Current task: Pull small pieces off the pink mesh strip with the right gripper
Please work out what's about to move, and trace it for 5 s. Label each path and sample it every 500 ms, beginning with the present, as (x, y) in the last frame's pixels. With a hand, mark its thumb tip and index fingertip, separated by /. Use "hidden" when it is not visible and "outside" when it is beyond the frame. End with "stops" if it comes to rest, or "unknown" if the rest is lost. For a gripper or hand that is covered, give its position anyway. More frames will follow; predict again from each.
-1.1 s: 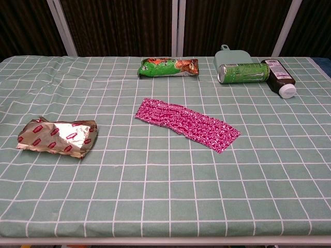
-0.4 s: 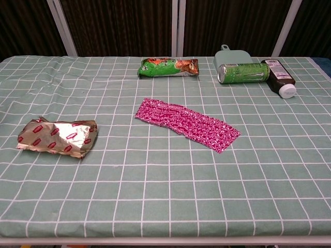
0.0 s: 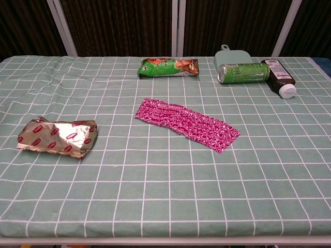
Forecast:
pink patterned card: (222, 137) (222, 137) (222, 137) (222, 137) (226, 136) (242, 132) (264, 130) (268, 130) stops
pink patterned card: (218, 135) (218, 135) (218, 135) (218, 135) (219, 135) (222, 133) (225, 131) (225, 131) (225, 131) (225, 131) (225, 134)
five-fingered robot hand: outside (322, 144)/(279, 120) (285, 148)/(244, 128) (269, 150)/(229, 134) (267, 148)/(227, 135) (282, 145)/(243, 133) (307, 143)/(269, 131) (319, 140)/(280, 128) (284, 139)/(246, 126) (273, 139)/(236, 124) (271, 143)/(234, 129)

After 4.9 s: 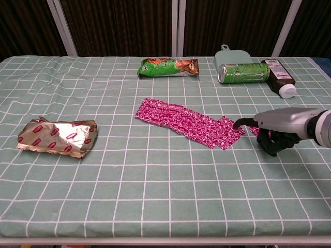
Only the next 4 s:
pink patterned card: (224, 134) (225, 137) (226, 137) (223, 140) (213, 152) (196, 162) (177, 167) (167, 172) (167, 172)
five-fingered robot hand: (271, 142)/(234, 128) (272, 149)/(233, 135) (273, 146)/(235, 131) (270, 150)/(232, 135) (261, 161)/(220, 145) (246, 169)/(204, 154) (227, 172)/(186, 160) (224, 153)/(187, 147) (249, 110)/(210, 100)

